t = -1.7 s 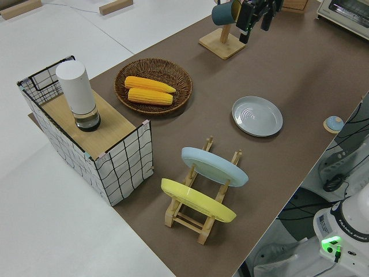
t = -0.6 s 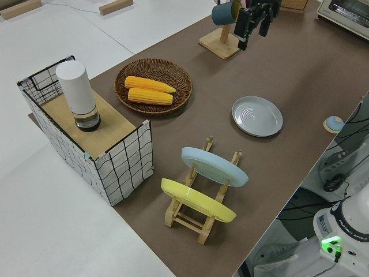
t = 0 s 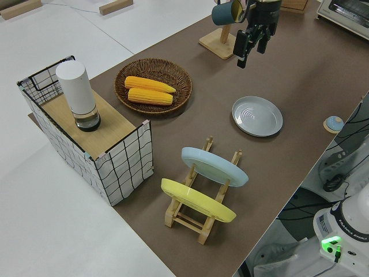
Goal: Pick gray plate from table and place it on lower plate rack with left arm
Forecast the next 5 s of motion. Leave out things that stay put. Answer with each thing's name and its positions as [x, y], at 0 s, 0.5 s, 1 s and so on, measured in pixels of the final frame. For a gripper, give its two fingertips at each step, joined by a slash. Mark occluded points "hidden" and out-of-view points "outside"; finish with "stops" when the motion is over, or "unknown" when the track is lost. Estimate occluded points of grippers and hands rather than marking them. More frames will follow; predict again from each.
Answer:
gray plate: [257, 116] [257, 116] [257, 116] [257, 116] [257, 116] [257, 116] [256, 114] [254, 112] [254, 103] [259, 85] [267, 71]
robot gripper: [241, 67]/[261, 53] [239, 83]/[258, 69] [238, 99]/[256, 85] [236, 116]/[254, 101] [235, 132]/[251, 117] [235, 136]/[250, 121] [236, 131]/[247, 121] [238, 125]/[243, 120] [240, 113]/[243, 111] [245, 93]/[247, 90] [252, 79]/[254, 77]

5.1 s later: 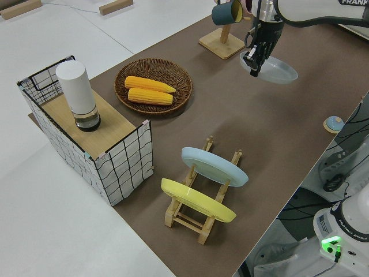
gray plate: [269, 68] [260, 82] [252, 96] [243, 110] [235, 124] [233, 132] [233, 137] [230, 140] [227, 141] stops
robot gripper: [254, 76]/[256, 73] [247, 84]/[249, 82] [240, 93]/[242, 91] [233, 101]/[235, 99] [228, 112]/[229, 111] [227, 120]/[228, 118] [228, 126]/[229, 124] [227, 126]/[229, 127] [227, 123]/[230, 128] [231, 113]/[232, 122] [235, 94]/[239, 97]

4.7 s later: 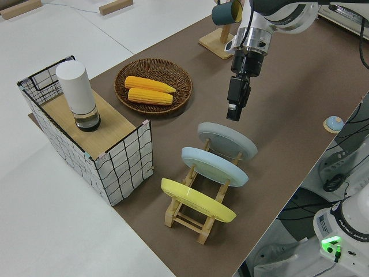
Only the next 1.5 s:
robot gripper: [232, 110]/[233, 119] [237, 87]/[242, 86] [241, 64]/[251, 52] [241, 50]/[258, 37]

